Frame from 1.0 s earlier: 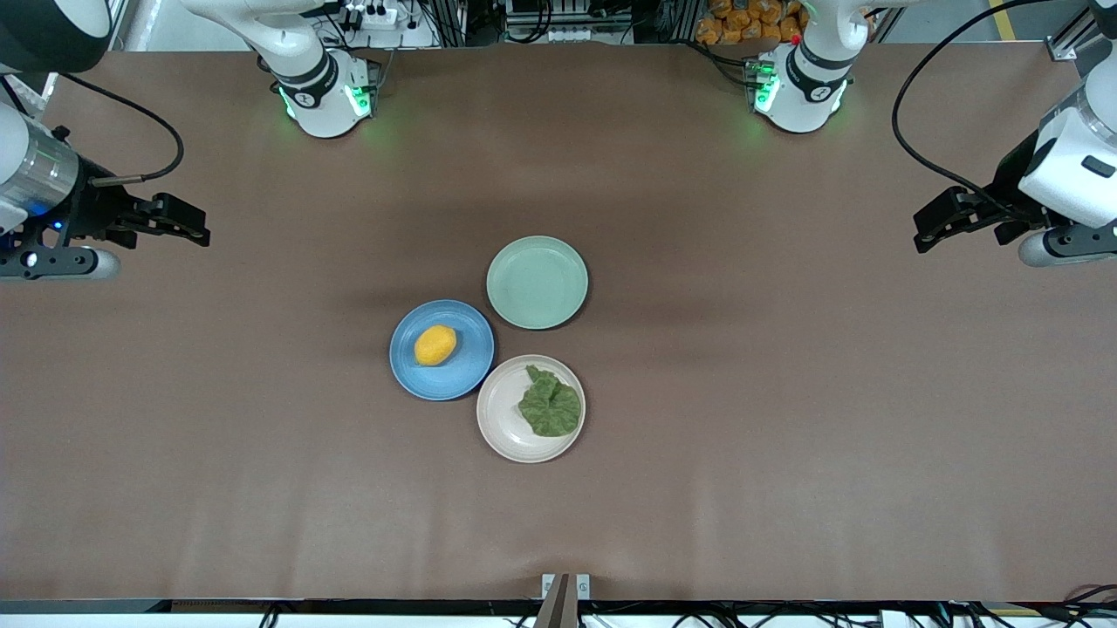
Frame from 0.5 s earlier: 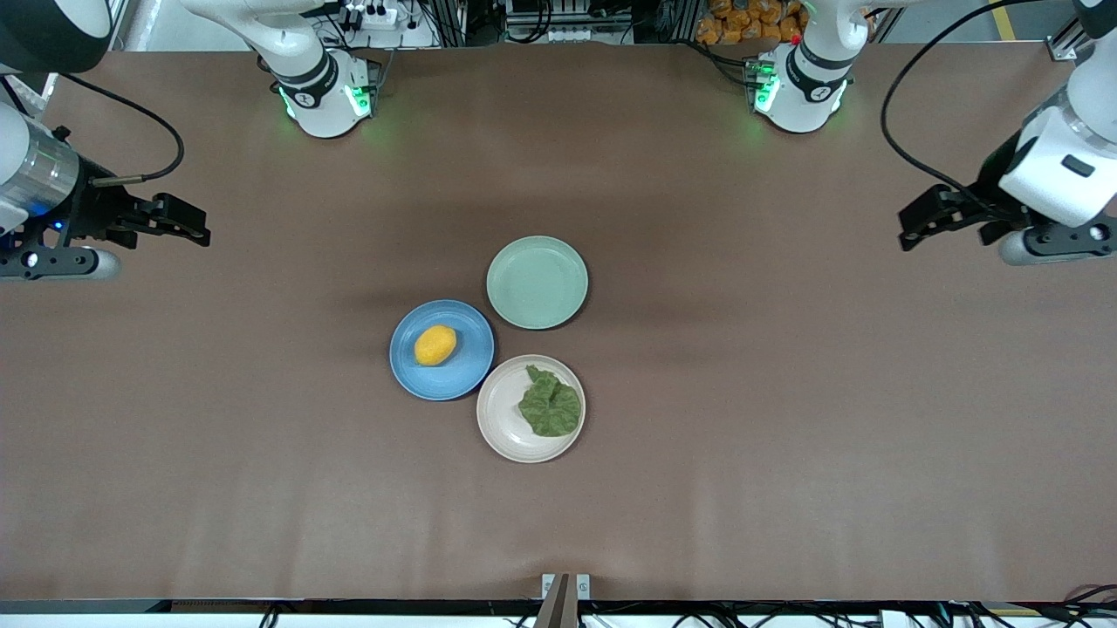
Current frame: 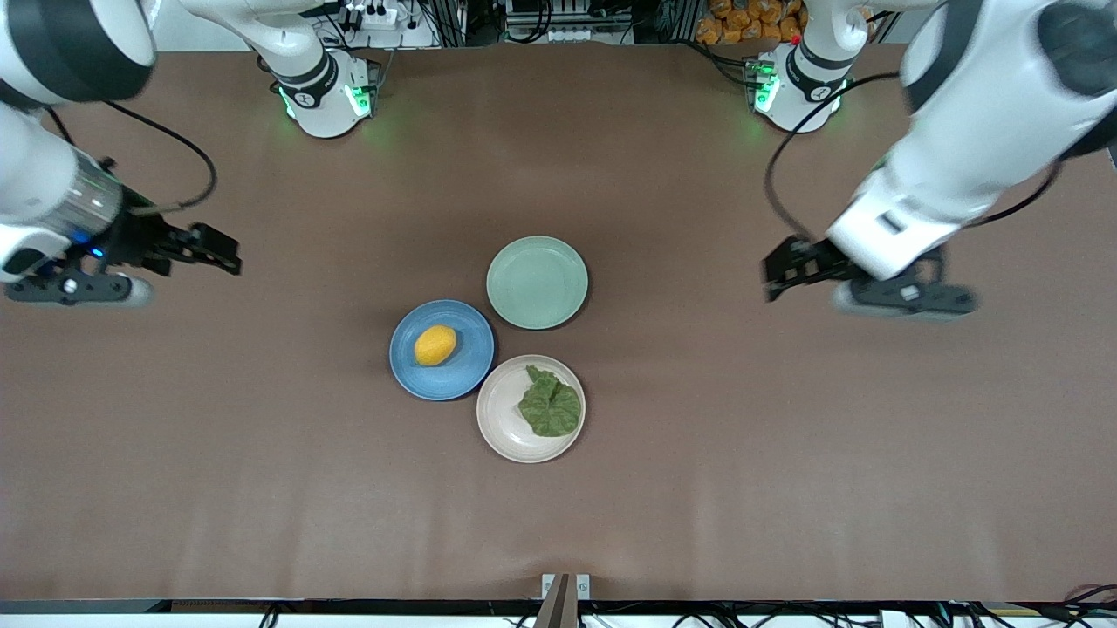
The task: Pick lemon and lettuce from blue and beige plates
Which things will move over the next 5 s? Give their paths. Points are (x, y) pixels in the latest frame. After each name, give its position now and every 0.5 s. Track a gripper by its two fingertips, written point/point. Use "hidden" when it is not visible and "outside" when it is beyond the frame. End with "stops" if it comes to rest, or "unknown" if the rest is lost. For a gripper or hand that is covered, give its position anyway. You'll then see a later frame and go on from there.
yellow lemon: (436, 345) (436, 345) (436, 345) (436, 345) (437, 345) (438, 345) (392, 340) (331, 333) (274, 338) stops
green lettuce leaf: (550, 403) (550, 403) (550, 403) (550, 403) (549, 405) (548, 408) (547, 408) (545, 408) (563, 413) (677, 401) (771, 368)
robot's left gripper: (767, 299)/(834, 305) (586, 362)/(642, 369) (519, 387)/(567, 400) (522, 390)/(566, 411) (522, 390)/(564, 412) (526, 393)/(561, 412) (532, 398)/(548, 407) (539, 403)/(541, 404) (554, 404)/(555, 405) (655, 391)/(656, 391) (769, 372)/(770, 372)
robot's right gripper: (176, 271)/(240, 270) (296, 310)/(348, 325) (382, 346)/(423, 370) (402, 347)/(440, 372) (413, 335)/(450, 360) (423, 337)/(455, 356) (418, 337)/(446, 350) (316, 330)/(349, 337) (258, 338)/(289, 342) stops

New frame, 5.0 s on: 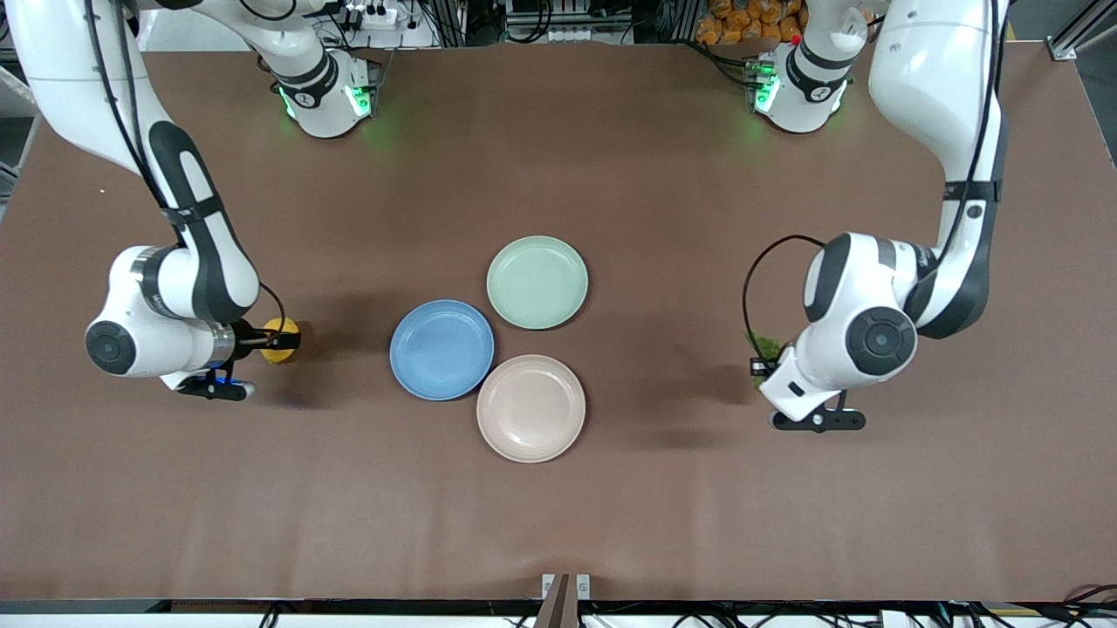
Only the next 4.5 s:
green lettuce leaf: (780, 365) (782, 396) stops
robot's left gripper: (773, 373)/(774, 373) (794, 383)/(811, 381) (838, 357)/(900, 353) (896, 314)/(967, 308) (881, 300)/(950, 297) (896, 261)/(968, 258) (896, 256)/(969, 254) (896, 255)/(969, 255) (875, 252)/(947, 254) (887, 252)/(960, 253)
robot's right gripper: (254, 333)/(297, 337) (186, 328)/(237, 333) (104, 265)/(165, 266) (88, 225)/(157, 224) (88, 236)/(156, 235) (93, 239)/(161, 237) stops

